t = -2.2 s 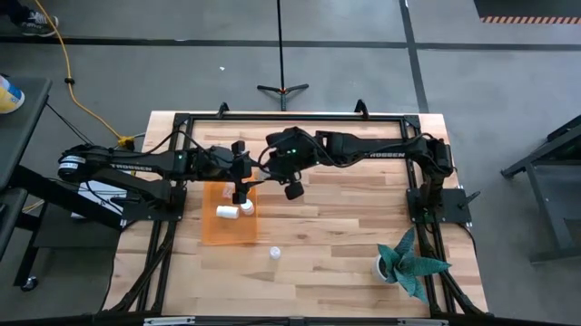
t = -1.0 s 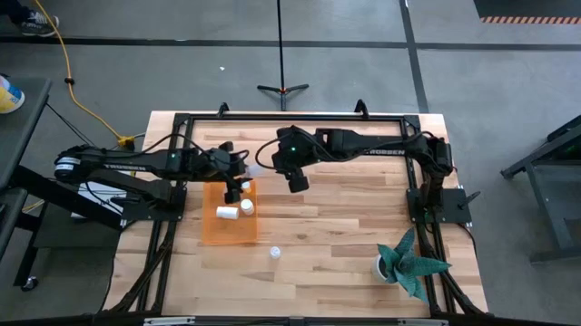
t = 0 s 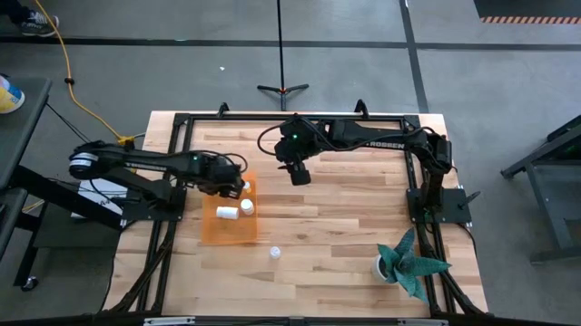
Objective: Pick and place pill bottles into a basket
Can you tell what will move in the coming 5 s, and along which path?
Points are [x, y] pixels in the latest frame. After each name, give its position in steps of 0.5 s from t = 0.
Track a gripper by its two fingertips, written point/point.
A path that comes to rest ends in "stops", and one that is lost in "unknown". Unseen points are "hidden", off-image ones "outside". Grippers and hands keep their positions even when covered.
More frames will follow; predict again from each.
robot's left gripper: [217, 188]/[227, 191] [211, 191]/[223, 193] [224, 179]/[233, 184] [244, 173]/[248, 183] [242, 179]/[245, 189] stops
robot's right gripper: [278, 167]/[276, 156] [280, 172]/[277, 160] [280, 188]/[276, 177] [269, 221]/[266, 214] [260, 261]/[258, 255] [266, 261]/[263, 243] [275, 259]/[273, 242] [276, 262]/[274, 248] [266, 256]/[264, 248] [247, 226]/[246, 218] [247, 224]/[245, 216]

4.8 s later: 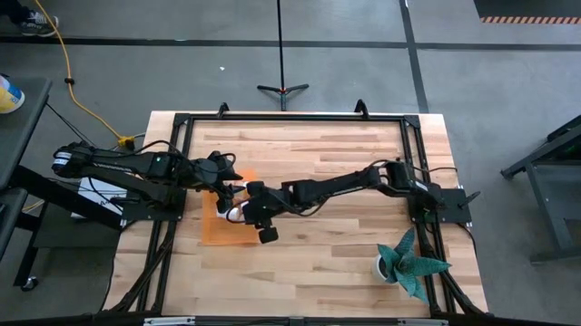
robot's left gripper: [242, 177]/[245, 188] [242, 177]/[245, 188] [242, 176]/[245, 187] [235, 162]/[239, 173] [240, 169]/[242, 181] [227, 170]/[229, 182] [223, 171]/[224, 183] [228, 178]/[229, 190] stops
robot's right gripper: [245, 222]/[244, 215] [251, 229]/[248, 222] [251, 233]/[247, 221] [257, 207]/[255, 197] [297, 183]/[297, 183] [342, 169]/[342, 169] [363, 171]/[363, 171] [363, 178]/[363, 178] stops

